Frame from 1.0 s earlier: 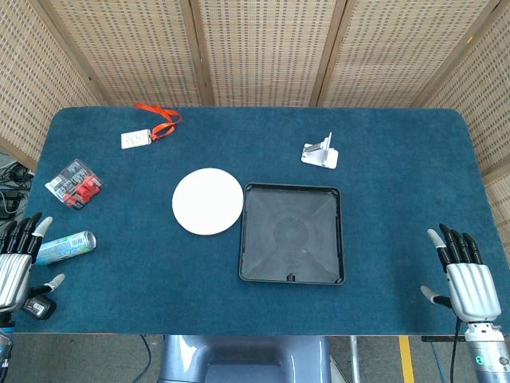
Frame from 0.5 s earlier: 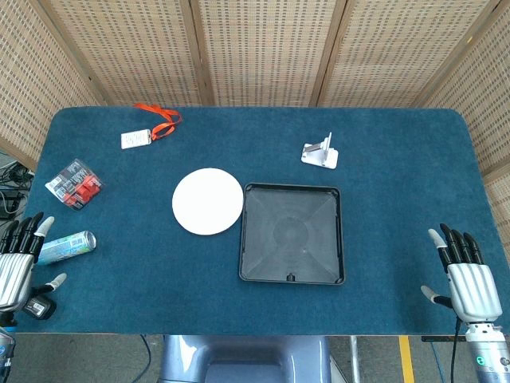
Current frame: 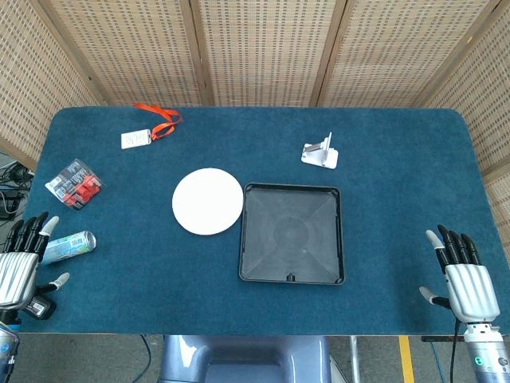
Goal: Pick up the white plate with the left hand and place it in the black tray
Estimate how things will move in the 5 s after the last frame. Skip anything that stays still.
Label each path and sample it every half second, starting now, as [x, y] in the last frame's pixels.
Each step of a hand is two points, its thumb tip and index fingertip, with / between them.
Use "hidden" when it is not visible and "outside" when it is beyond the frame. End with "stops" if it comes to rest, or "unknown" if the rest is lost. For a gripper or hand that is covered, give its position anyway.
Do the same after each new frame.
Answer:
white round plate: [207, 201] [207, 201] [207, 201] [207, 201] [207, 201] [207, 201] [207, 201] [208, 200] [209, 199] [209, 196] [218, 193]
left robot hand: [69, 274]/[57, 217] [86, 260]/[80, 204] [125, 238]/[125, 205] [156, 228]/[160, 209] [173, 229]/[179, 215] [180, 230]/[187, 218] [185, 230]/[193, 217] [191, 228]/[198, 216] [193, 224]/[200, 213] [194, 216]/[199, 205] [205, 207]/[209, 196]

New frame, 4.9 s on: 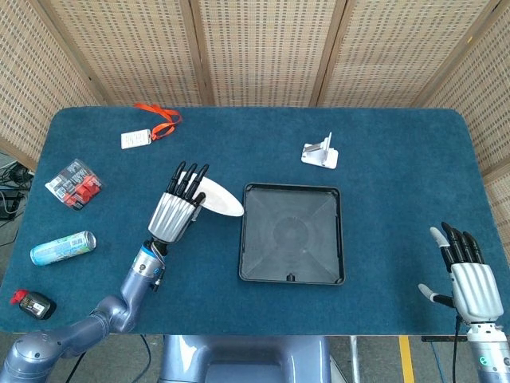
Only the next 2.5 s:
white round plate: [212, 195] [241, 188] [269, 204] [291, 219] [300, 226] [300, 226]
left robot hand: [200, 207]/[204, 196] [225, 204]/[229, 193] [257, 218]/[262, 208] [277, 232]/[290, 216] [264, 240]/[288, 210] [241, 240]/[267, 202]
right robot hand: [420, 286]/[432, 228] [426, 282]/[441, 226] [432, 281]/[449, 225] stops

